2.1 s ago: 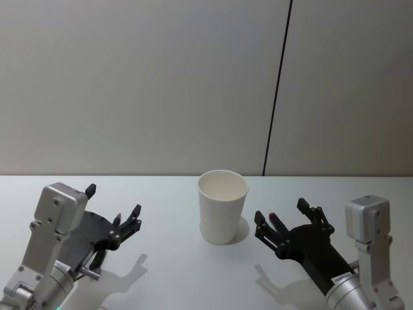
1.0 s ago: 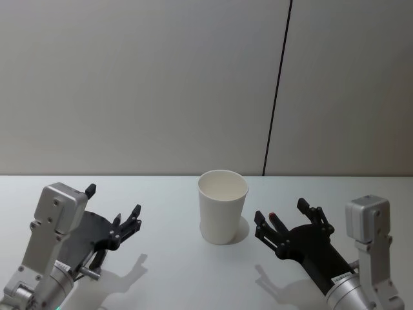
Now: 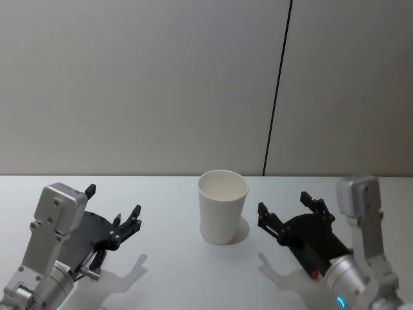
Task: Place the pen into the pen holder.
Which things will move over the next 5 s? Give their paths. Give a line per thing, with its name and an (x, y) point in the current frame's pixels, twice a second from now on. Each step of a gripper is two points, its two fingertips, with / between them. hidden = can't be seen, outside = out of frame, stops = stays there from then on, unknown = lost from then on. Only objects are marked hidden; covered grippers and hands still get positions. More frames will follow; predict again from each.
robot's right gripper: (261, 205)/(303, 193) (277, 189)/(317, 181) (272, 196)/(311, 187) (266, 205)/(303, 195) (260, 213)/(297, 203) (258, 222)/(294, 212) (257, 225)/(293, 216) (260, 226)/(288, 218) (261, 226)/(286, 219) (263, 226)/(285, 220) (265, 226)/(283, 221)

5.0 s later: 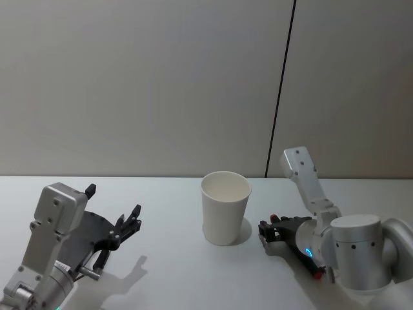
black marker with red ends: (296, 247) (296, 247) (296, 247) (293, 248) (290, 245) (290, 225) (289, 205) (287, 179) (281, 154) (252, 131) (218, 116)
robot's right gripper: (265, 226)/(283, 221) (267, 226)/(282, 222) (269, 225)/(280, 222) (271, 225)/(279, 223) (271, 225)/(278, 223) (271, 214)/(278, 212) (272, 177)/(280, 175) (278, 137)/(286, 136) (271, 118)/(279, 117) (246, 94)/(255, 93) (203, 71)/(212, 69)

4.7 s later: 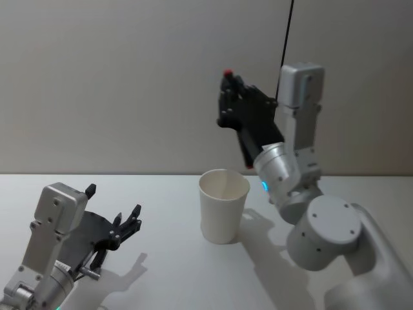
black marker with red ends: (239, 119) (205, 114) (208, 123) (211, 131) (214, 139) (212, 148) (211, 156) (210, 162) (210, 165) hidden (219, 193)
robot's right gripper: (230, 80)/(239, 78) (191, 74)/(201, 72) (186, 80)/(196, 78) (199, 89)/(208, 86) (201, 101)/(210, 99) (199, 110)/(208, 108) (197, 119)/(206, 117) (198, 127)/(206, 124) (197, 129)/(207, 127) (188, 132)/(215, 124) (181, 135)/(222, 123)

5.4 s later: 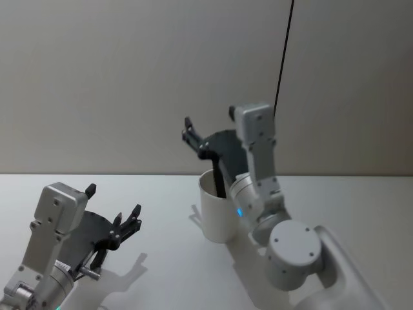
robot's left gripper: (93, 185)/(136, 205) (93, 185)/(136, 205) (93, 185)/(136, 205) (93, 185)/(136, 205) (97, 185)/(139, 207) (106, 198)/(146, 220) (89, 210)/(130, 228) (84, 222)/(124, 238) (84, 232)/(123, 248) (81, 239)/(119, 254) (80, 242)/(117, 255)
robot's right gripper: (189, 118)/(232, 106) (232, 97)/(276, 88) (240, 111)/(284, 101) (252, 146)/(295, 136) (258, 181)/(301, 170) (259, 210)/(301, 197) stops

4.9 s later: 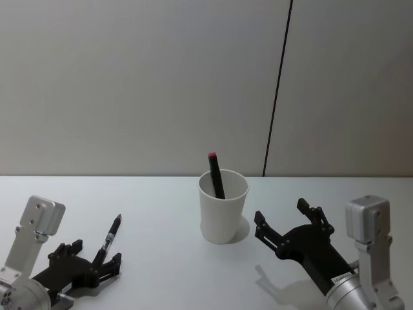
black pen with silver tip: (106, 245) (107, 245) (108, 245) (107, 245) (107, 245) (106, 245) (105, 245) (104, 245) (104, 245) (103, 236) (103, 198)
robot's left gripper: (80, 241)/(117, 255) (82, 243)/(112, 253) (84, 244)/(110, 253) (86, 245)/(108, 253) (88, 246)/(106, 252) (90, 247)/(104, 252) (91, 248)/(102, 252) (92, 248)/(100, 251) (92, 249)/(100, 251) (91, 240)/(99, 243) (91, 201)/(99, 204)

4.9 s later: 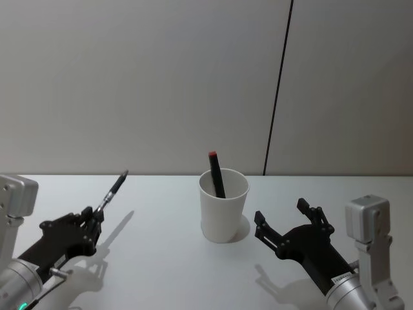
black pen with silver tip: (101, 207) (115, 165) (142, 143) (156, 152) (156, 159) (153, 158) (156, 160) (161, 163) stops
robot's left gripper: (90, 210)/(98, 213) (100, 167)/(108, 170) (129, 147)/(136, 152) (140, 156)/(148, 162) (139, 164)/(146, 171) (134, 164)/(142, 170) (137, 165)/(144, 172) (142, 169)/(150, 175) stops
robot's right gripper: (259, 213)/(301, 199) (259, 213)/(301, 199) (250, 206)/(290, 193) (234, 194)/(269, 182) (226, 184)/(257, 174) (220, 170)/(249, 169) (197, 149)/(218, 158) (177, 135)/(197, 148) (164, 132)/(185, 146) (156, 131)/(178, 143) (156, 130)/(179, 142)

